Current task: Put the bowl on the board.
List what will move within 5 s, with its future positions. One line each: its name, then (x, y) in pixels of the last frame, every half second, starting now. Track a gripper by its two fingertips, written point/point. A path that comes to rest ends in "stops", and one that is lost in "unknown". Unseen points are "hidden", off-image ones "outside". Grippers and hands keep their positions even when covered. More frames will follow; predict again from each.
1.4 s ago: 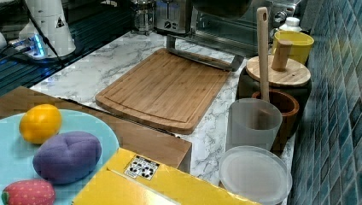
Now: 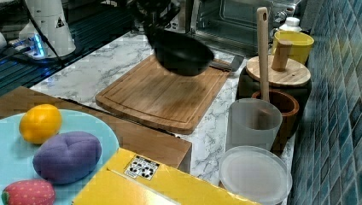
black bowl: (183, 53) (172, 64) (161, 74) (155, 80) (152, 83) stops
gripper: (153, 47)/(157, 46) (143, 56)/(146, 55) (132, 64)/(135, 63) (125, 68)/(135, 67) (121, 69)/(142, 68) (123, 68)/(143, 67) (124, 67)/(145, 65) stops

